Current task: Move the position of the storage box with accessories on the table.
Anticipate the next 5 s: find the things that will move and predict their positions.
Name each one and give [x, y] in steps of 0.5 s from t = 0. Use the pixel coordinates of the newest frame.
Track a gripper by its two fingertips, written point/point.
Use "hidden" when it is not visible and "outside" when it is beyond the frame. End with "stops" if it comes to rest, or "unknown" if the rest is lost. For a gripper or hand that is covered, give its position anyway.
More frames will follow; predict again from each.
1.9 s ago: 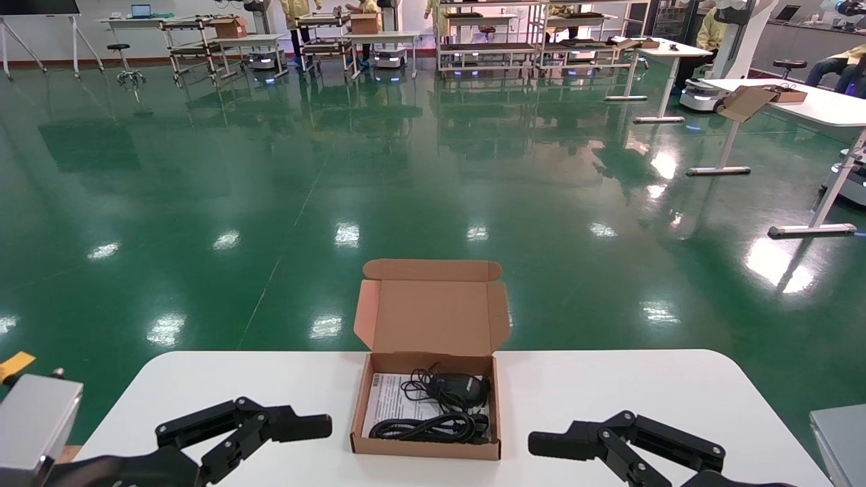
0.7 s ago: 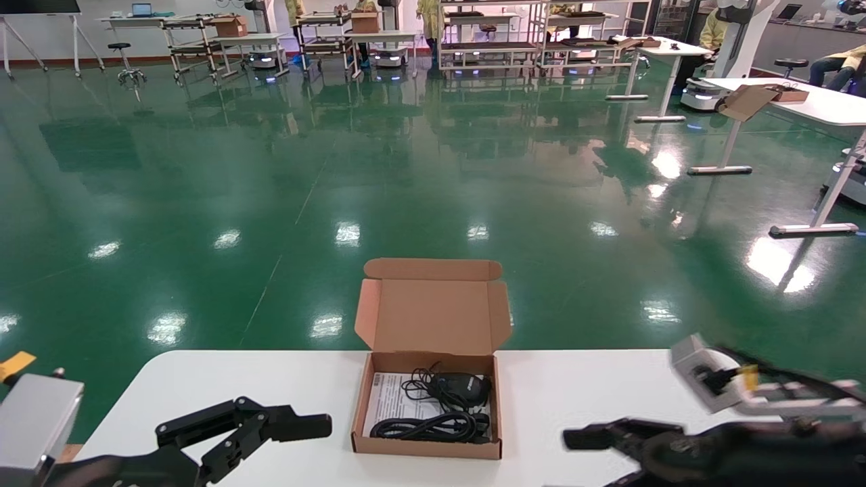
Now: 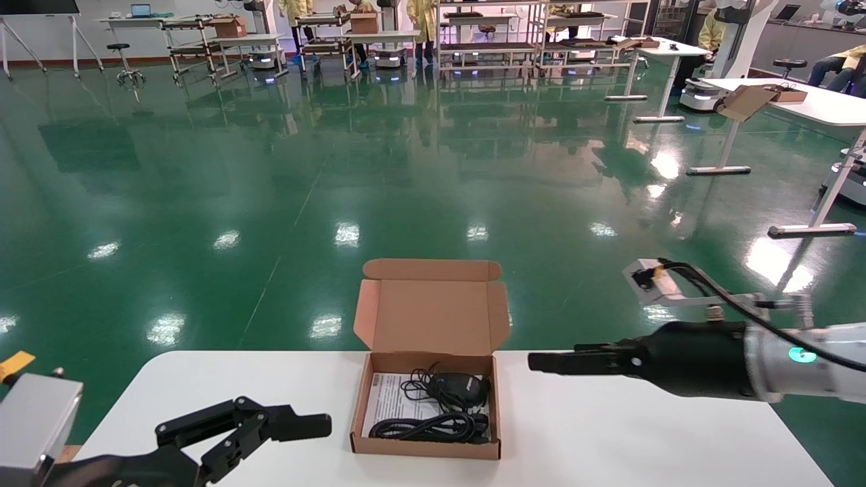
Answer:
open cardboard box with accessories: [430, 363] [430, 363] [430, 363] [430, 363] [430, 363] [430, 363] [430, 363] [429, 365] [424, 372] [424, 352] [436, 284]
robot's right gripper: [541, 374]/[575, 363] [505, 375]/[544, 374] [494, 380]/[533, 382] [492, 393]/[531, 394] [486, 415]/[526, 412] [487, 423]/[527, 417] [489, 422]/[527, 415] [490, 424]/[517, 419] [502, 427]/[513, 425] [516, 415]/[519, 414] [531, 350]/[533, 349]

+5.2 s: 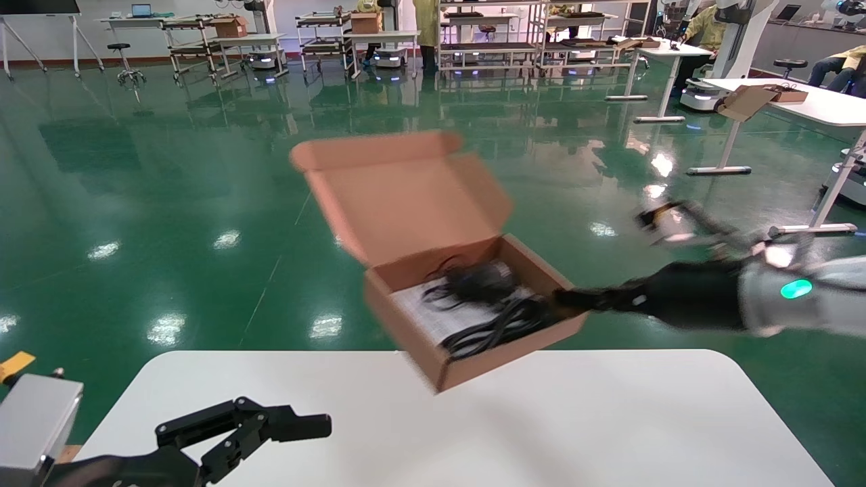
open cardboard box with accessories: [441, 257] [617, 221] [724, 310] [712, 360] [733, 375] [721, 375] [714, 376] [711, 377] stops
robot's right gripper: [559, 314]/[561, 314] [722, 278]/[724, 277] [853, 352]/[857, 352] [829, 416]/[832, 416] [842, 445]/[846, 445] [843, 450]/[847, 451] [824, 442]/[828, 442] [821, 441]/[824, 442] [815, 436]/[824, 437] [792, 401]/[820, 402] [735, 338]/[773, 338]

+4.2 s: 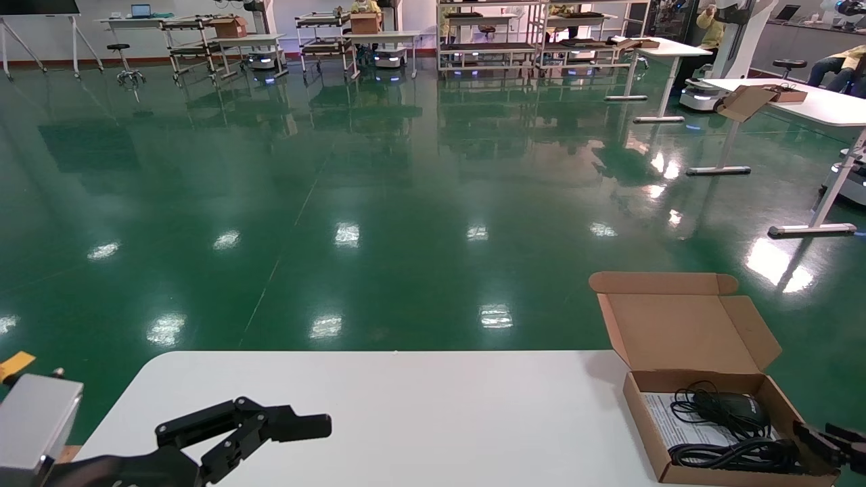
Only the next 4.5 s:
robot's right gripper: [808, 427]/[823, 427] [773, 378]/[808, 379] [716, 307]/[749, 311] [711, 272]/[737, 283] [701, 285]/[729, 291] [658, 305]/[682, 294] [615, 355]/[633, 318] [576, 461]/[585, 379] outside/[545, 485] outside

